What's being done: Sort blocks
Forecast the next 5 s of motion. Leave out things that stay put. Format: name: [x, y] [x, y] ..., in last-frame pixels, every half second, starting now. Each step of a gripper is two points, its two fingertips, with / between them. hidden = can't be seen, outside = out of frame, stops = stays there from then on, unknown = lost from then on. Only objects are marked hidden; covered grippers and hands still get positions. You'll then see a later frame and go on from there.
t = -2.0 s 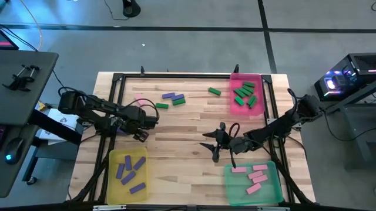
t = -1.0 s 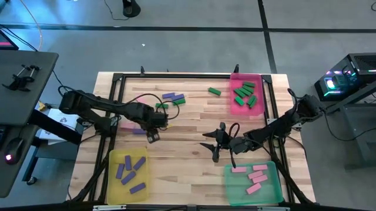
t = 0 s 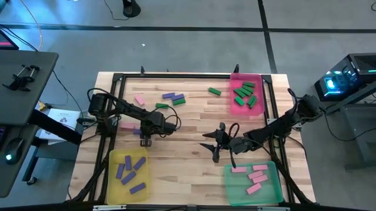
purple block: [139, 131] hidden hidden [129, 178] hidden hidden [129, 176] stops
robot's left gripper: [143, 128]/[143, 133] [165, 128]/[165, 130] [157, 160]/[158, 163] [136, 177]/[137, 180] [134, 178]/[134, 181] [131, 169]/[133, 179] [134, 128]/[139, 136] [135, 119]/[137, 127] [129, 119]/[129, 128] [128, 121]/[127, 129] [134, 123]/[134, 126]

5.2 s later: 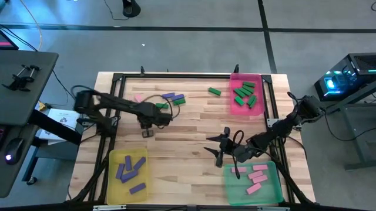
pink block: hidden hidden [193, 151] [195, 151] [195, 152] [198, 152] hidden hidden hidden [239, 180] [239, 180]
robot's left gripper: [143, 120]/[144, 122] [178, 120]/[178, 123] [198, 149]/[197, 152] [200, 152]/[199, 155] [199, 151]/[199, 155] [199, 149]/[199, 153] [197, 146]/[197, 154] [197, 144]/[198, 152] [197, 143]/[197, 151] [193, 135]/[195, 143] [171, 115]/[174, 121]
robot's right gripper: [204, 147]/[206, 139] [203, 151]/[204, 143] [199, 149]/[200, 141] [202, 155]/[202, 147] [201, 158]/[201, 149] [196, 155]/[196, 151] [226, 167]/[226, 164] [249, 187]/[249, 184] [245, 186]/[245, 180] [248, 183]/[248, 175] [225, 162]/[226, 154]

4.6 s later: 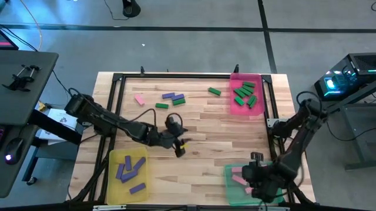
pink block: [139, 100] hidden hidden [139, 100] hidden hidden hidden hidden [195, 149] [199, 149] [206, 151]
robot's left gripper: [189, 131]/[192, 138] [165, 112]/[169, 117] [150, 101]/[154, 106] [136, 97]/[144, 101] [136, 96]/[144, 97] [141, 99]/[145, 101] [151, 109]/[152, 110] [181, 130]/[181, 131] [200, 152]/[200, 154] [205, 152]/[204, 153] [205, 151]/[205, 153]
robot's right gripper: [246, 180]/[246, 172] [219, 158]/[221, 151] [209, 157]/[210, 150] [209, 157]/[210, 150] [209, 158]/[210, 151] [210, 160]/[211, 153] [214, 159]/[214, 153] [213, 156]/[214, 149] [207, 152]/[208, 145] [204, 157]/[204, 149] [201, 152]/[201, 149]

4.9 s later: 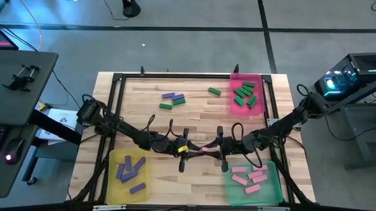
pink block: [239, 180] [239, 180] [239, 180] [238, 175] [237, 171] stops
pink block: [201, 149] [223, 155] hidden [246, 188] [245, 190] stops
green block: [166, 106] [166, 106] [166, 106] [166, 106] [166, 106] [166, 106] [166, 106] hidden hidden hidden [191, 134]
robot's left gripper: [205, 151]/[205, 153] [204, 148]/[204, 154] [204, 147]/[204, 154] [204, 147]/[204, 153] [204, 147]/[204, 153] [203, 143]/[203, 150] [176, 113]/[179, 118] [170, 109]/[173, 116] [166, 102]/[168, 111] [168, 115]/[169, 119] [185, 128]/[185, 130]
robot's right gripper: [201, 152]/[201, 148] [210, 152]/[210, 151] [237, 171]/[237, 170] [246, 187]/[247, 186] [244, 191]/[244, 188] [241, 187]/[240, 182] [229, 168]/[228, 162] [222, 163]/[221, 157] [222, 164]/[221, 158] [222, 164]/[221, 158] [214, 163]/[215, 157]

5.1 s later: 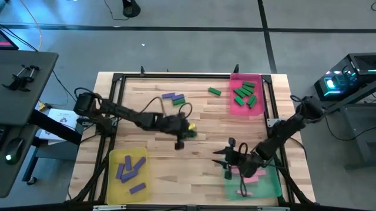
green block: [191, 134] [201, 151] [201, 149] hidden hidden hidden hidden hidden hidden hidden [247, 101]
robot's left gripper: [193, 132]/[192, 134] [203, 149]/[203, 152] [203, 147]/[203, 150] [203, 145]/[202, 154] [203, 145]/[202, 154] [203, 145]/[202, 154] [202, 148]/[201, 157] [201, 149]/[200, 158] [201, 147]/[201, 156] [201, 139]/[202, 147] [196, 125]/[199, 132]
robot's right gripper: [212, 159]/[213, 154] [200, 157]/[201, 147] [193, 154]/[195, 144] [205, 147]/[206, 144] [235, 115]/[236, 113] [246, 102]/[248, 101] [248, 106]/[250, 104] [247, 107]/[251, 104] [248, 100]/[253, 96] [238, 104]/[243, 100] [222, 138]/[225, 131]

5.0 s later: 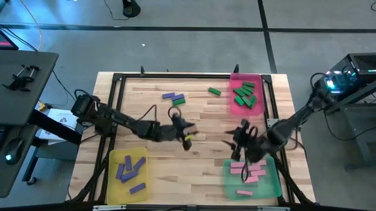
purple block: [169, 96] hidden hidden [169, 96] [169, 96] hidden [173, 156] [166, 165] [154, 180] [141, 194] [133, 196]
robot's left gripper: [196, 125]/[199, 132] [169, 104]/[174, 107] [163, 93]/[167, 97] [164, 93]/[167, 97] [165, 97]/[166, 100] [169, 100]/[170, 102] [176, 140]/[176, 143] [158, 166]/[158, 169] [132, 183]/[133, 185] [129, 196]/[131, 199] [126, 184]/[129, 189]
robot's right gripper: [222, 138]/[225, 131] [225, 145]/[227, 138] [225, 144]/[228, 137] [225, 144]/[228, 138] [225, 145]/[227, 138] [224, 144]/[227, 138] [225, 143]/[228, 136] [225, 142]/[228, 135] [222, 141]/[226, 134] [221, 142]/[225, 136] [214, 141]/[217, 135]

